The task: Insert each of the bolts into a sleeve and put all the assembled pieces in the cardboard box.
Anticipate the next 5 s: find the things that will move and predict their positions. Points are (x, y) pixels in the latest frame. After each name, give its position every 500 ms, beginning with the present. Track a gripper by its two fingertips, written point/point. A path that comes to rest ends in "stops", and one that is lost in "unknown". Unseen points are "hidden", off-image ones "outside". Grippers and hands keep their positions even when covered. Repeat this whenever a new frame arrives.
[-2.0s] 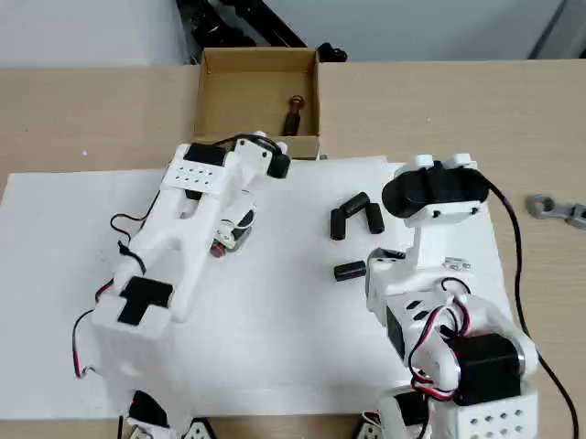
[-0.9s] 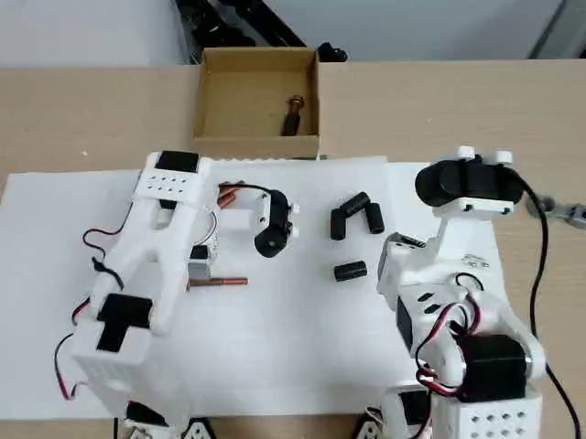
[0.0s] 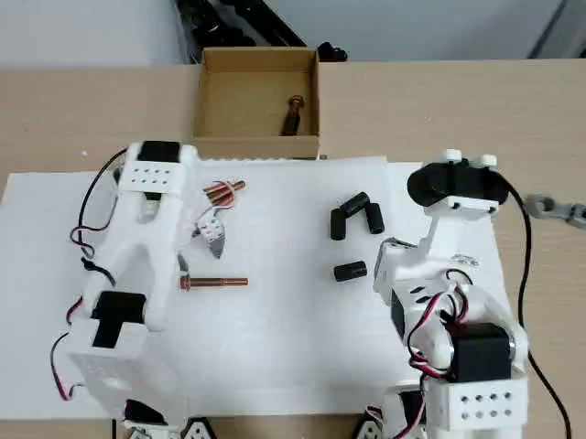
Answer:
copper bolt: (214, 283) (214, 283) (214, 283) (214, 281) (216, 276) (218, 269) (220, 259) (216, 258) (216, 257) (223, 256) (223, 253)
left gripper: (186, 272)/(219, 259) (192, 273)/(227, 252) (196, 280)/(236, 251) (197, 289)/(235, 262) (199, 284)/(235, 263) (206, 276)/(233, 263) (214, 266)/(228, 262) (208, 264)/(225, 263) (206, 257)/(227, 258) (214, 254)/(230, 253) (216, 251)/(229, 250)
right gripper: (383, 245)/(396, 246) (383, 243)/(396, 244) (362, 240)/(375, 240) (342, 223)/(356, 223) (341, 222)/(356, 222) (341, 222)/(355, 222) (341, 222)/(355, 222) (341, 222)/(355, 222) (341, 222)/(357, 222) (341, 222)/(357, 222) (322, 229)/(342, 223)

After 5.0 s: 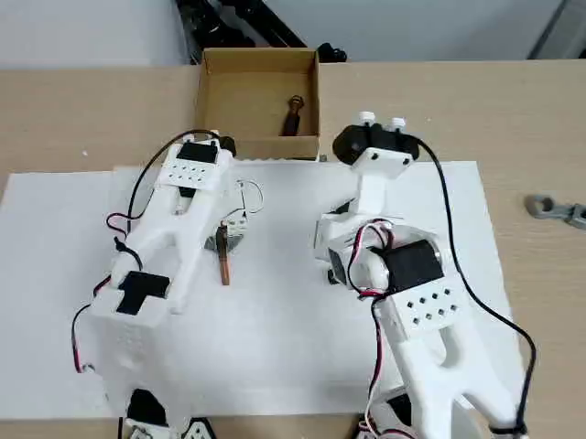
copper bolt: (223, 253) (206, 190) (194, 189) (193, 191) (192, 192) (191, 192) (201, 183) (172, 192) (207, 154) (243, 115) (280, 91)
black sleeve: hidden (334, 228) (334, 228) (334, 228) (334, 228) (336, 228) (333, 229) hidden hidden hidden (335, 195)
left gripper: (216, 251)/(229, 250) (199, 178)/(212, 177) (185, 174)/(201, 172) (184, 176)/(199, 174) (183, 177)/(199, 175) (183, 176)/(199, 174) (191, 177)/(211, 179) (161, 186)/(181, 187) (196, 144)/(220, 142) (230, 103)/(259, 98) (267, 77)/(299, 71)
right gripper: (322, 229)/(342, 223) (302, 226)/(337, 219) (314, 218)/(348, 212) (315, 220)/(349, 214) (316, 225)/(348, 220) (322, 227)/(345, 222) (322, 228)/(342, 224) (302, 194)/(323, 190) (308, 192)/(331, 187) (314, 189)/(340, 184) (320, 192)/(347, 187)

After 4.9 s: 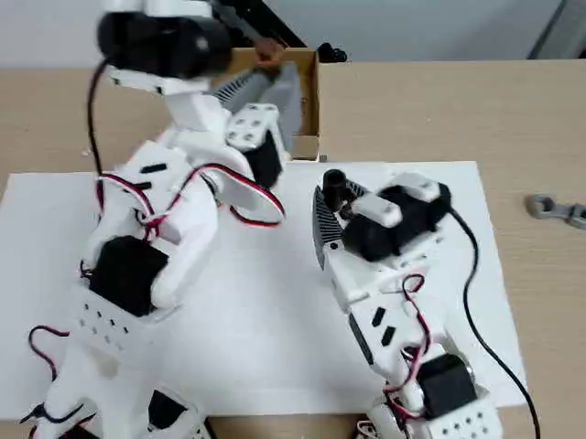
copper bolt: (271, 84) (315, 119) (341, 139) (353, 149) (359, 155) (356, 157) (354, 159) (351, 165) (346, 167) (342, 164) (344, 181)
black sleeve: (334, 189) (339, 215) hidden hidden hidden hidden hidden hidden hidden (342, 224) hidden
left gripper: (258, 69)/(290, 63) (304, 109)/(336, 104) (330, 130)/(362, 128) (344, 138)/(374, 141) (351, 142)/(380, 148) (348, 143)/(377, 150) (345, 145)/(374, 152) (342, 152)/(370, 157) (337, 158)/(364, 159) (334, 154)/(360, 156) (337, 172)/(361, 175)
right gripper: (319, 187)/(346, 182) (325, 212)/(352, 206) (328, 223)/(355, 215) (329, 224)/(357, 215) stops

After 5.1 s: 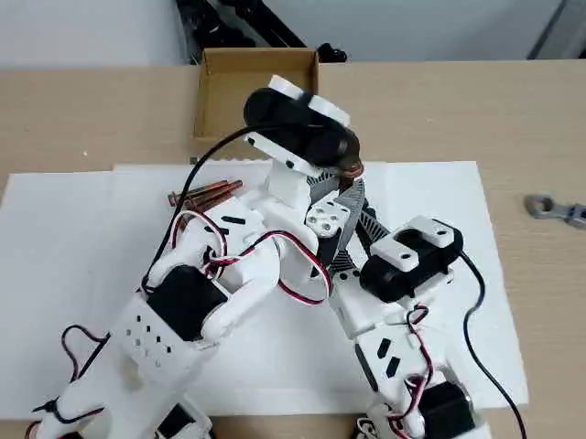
copper bolt: (345, 185) (341, 215) (327, 150) (315, 106) (303, 78) (298, 97) (298, 107) stops
black sleeve: hidden hidden (321, 134) (315, 115) (305, 84) (302, 106) (302, 117) stops
copper bolt with black sleeve: hidden hidden (293, 117) (293, 117) (293, 117) hidden hidden (271, 117) (278, 118) stops
left gripper: (338, 177)/(362, 179) (330, 192)/(375, 212) (263, 166)/(286, 175) (215, 168)/(229, 173) (179, 189)/(193, 194) (182, 195)/(196, 199) (179, 200)/(192, 204) (176, 203)/(189, 210) (181, 202)/(193, 216) (185, 202)/(196, 220) (186, 206)/(195, 223)
right gripper: (330, 220)/(357, 210) (330, 222)/(357, 213) (311, 150)/(339, 146) (300, 107)/(325, 104) (294, 81)/(314, 79) (288, 103)/(312, 100) (290, 99)/(316, 97) (321, 97)/(346, 96) (386, 122)/(409, 122) (424, 148)/(445, 148) (418, 176)/(439, 176)

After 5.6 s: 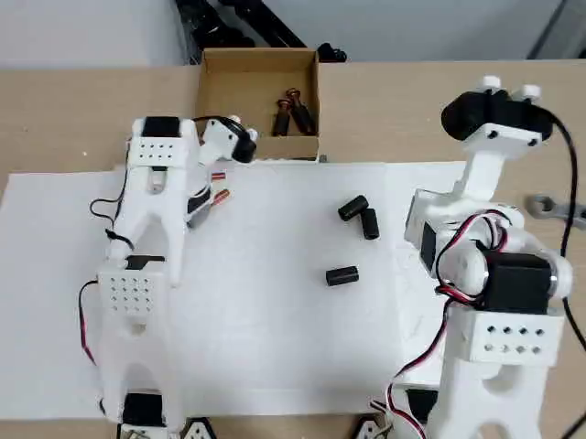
copper bolt: (204, 209) (207, 209) (222, 220) (207, 240) (200, 261) (211, 232) (218, 228) (218, 233) stops
left gripper: (188, 209)/(195, 226) (190, 210)/(195, 226) (196, 219)/(199, 234) (183, 235)/(183, 250) (179, 252)/(176, 266) (192, 222)/(188, 235) (198, 214)/(194, 234) (194, 209)/(202, 235) (185, 205)/(209, 216) (191, 213)/(225, 198) (201, 226)/(237, 200)
right gripper: (412, 209)/(432, 209) (412, 209)/(432, 209) (409, 211)/(429, 211) (416, 208)/(436, 209) (429, 200)/(450, 202) (432, 196)/(452, 199) (432, 196)/(452, 198) (432, 196)/(452, 198) (432, 196)/(452, 198) (432, 196)/(452, 198) (424, 198)/(444, 200)

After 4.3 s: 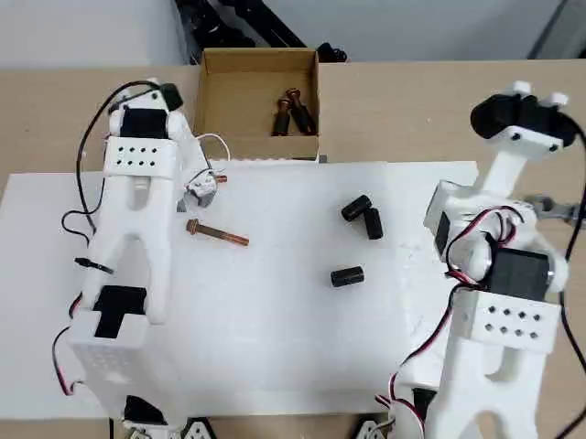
copper bolt: (218, 233) (218, 233) (218, 233) (218, 233) (218, 233) (212, 236) (210, 215) (204, 177) (193, 179) stops
copper bolt: (196, 182) hidden (196, 182) (196, 182) hidden hidden (183, 187) (183, 187) hidden hidden hidden
black sleeve: (356, 208) (356, 208) (356, 208) (356, 208) (356, 208) (350, 210) (343, 211) (343, 211) (343, 211) (343, 211) hidden
black sleeve: (373, 223) (373, 223) (373, 223) (373, 223) (373, 223) (368, 225) (361, 227) stops
black sleeve: (347, 276) (347, 276) (347, 276) (347, 276) (346, 276) (342, 278) (335, 281) stops
white paper sheet: (256, 277) (256, 277) (256, 277) (256, 277) (256, 277) (251, 279) (244, 283) stops
left gripper: (180, 210)/(207, 205) (208, 217)/(253, 187) (190, 240)/(213, 219) (197, 241)/(224, 217) (203, 241)/(223, 226) (203, 242)/(217, 232) (201, 214)/(215, 208) (194, 168)/(210, 165) (183, 165)/(199, 163) stops
right gripper: (432, 196)/(452, 198) (432, 196)/(452, 198) (413, 201)/(432, 201) (409, 190)/(428, 187) (406, 197)/(425, 195) (401, 202)/(420, 201) (378, 209)/(397, 209) (354, 218)/(376, 217) (350, 202)/(377, 200) (348, 212)/(377, 209) (341, 230)/(373, 225)

